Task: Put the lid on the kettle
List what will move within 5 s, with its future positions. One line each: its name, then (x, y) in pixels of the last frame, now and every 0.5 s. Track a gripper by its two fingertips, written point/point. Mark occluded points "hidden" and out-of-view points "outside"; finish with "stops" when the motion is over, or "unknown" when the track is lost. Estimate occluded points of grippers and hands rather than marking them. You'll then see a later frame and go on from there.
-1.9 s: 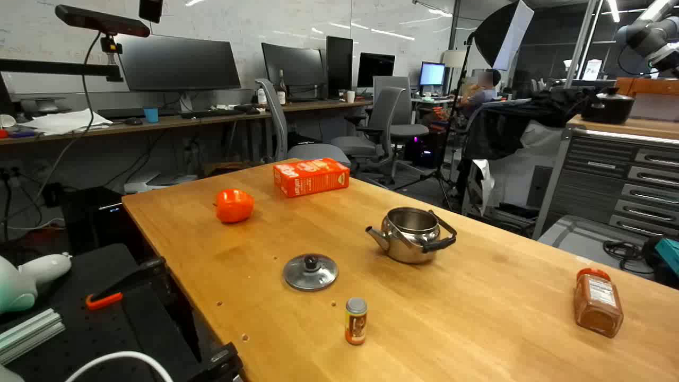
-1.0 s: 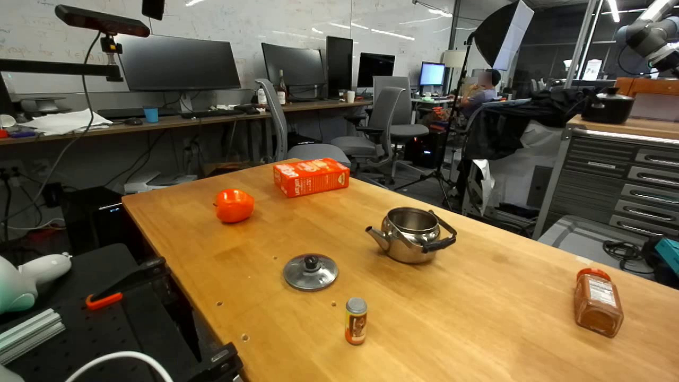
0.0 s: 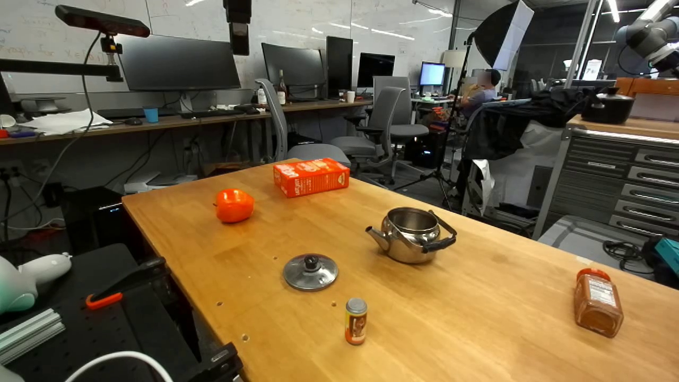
gripper: (242, 54)/(239, 51) (272, 83)/(265, 74) (290, 115)/(282, 101) (296, 154)/(287, 136) (301, 183)/(291, 162) (300, 206)/(289, 184) (305, 225)/(294, 202) (314, 244)/(301, 219) (321, 259)/(308, 233) (318, 268)/(305, 243) (319, 273)/(305, 248)

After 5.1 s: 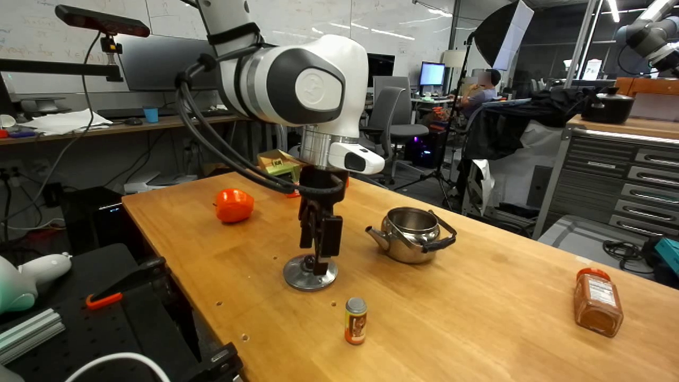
round metal lid with black knob: (311, 272) (311, 273) (313, 274) (311, 267) (320, 233) (331, 201) (343, 170) (356, 163) (369, 156) (381, 160) (394, 169)
gripper: (319, 273)/(305, 249) (315, 277)/(306, 260) (313, 270)/(309, 263) (311, 264)/(308, 257) (321, 231)/(318, 225) (331, 197)/(328, 191) (342, 168)/(340, 163) (353, 151)/(351, 146) (367, 152)/(365, 146) (383, 156)/(381, 150) (393, 165)/(391, 160)

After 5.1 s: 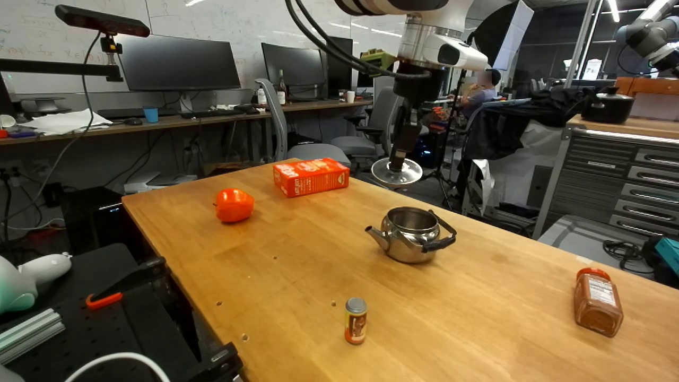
round metal lid with black knob: (397, 172) (403, 182) (409, 192) (415, 202) (414, 205) (412, 208) (411, 212) (411, 215) (411, 218) stops
gripper: (396, 169)/(395, 163) (402, 179)/(401, 174) (408, 193)/(407, 187) (414, 199)/(413, 194) (414, 201)/(413, 195) (412, 205)/(411, 199) (411, 208)/(410, 203) (411, 212)/(410, 206) (411, 215)/(409, 209) stops

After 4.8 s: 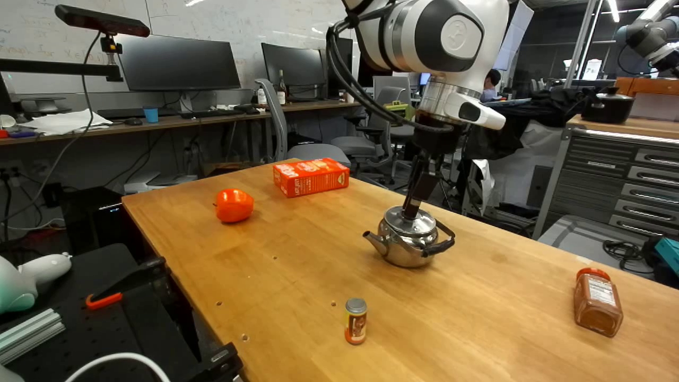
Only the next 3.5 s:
gripper: (410, 217)/(408, 212) (411, 217)/(407, 204) (413, 204)/(406, 188) (412, 173)/(402, 159) (398, 142)/(380, 132) (371, 122)/(347, 114) (356, 110)/(325, 102) (345, 107)/(313, 99)

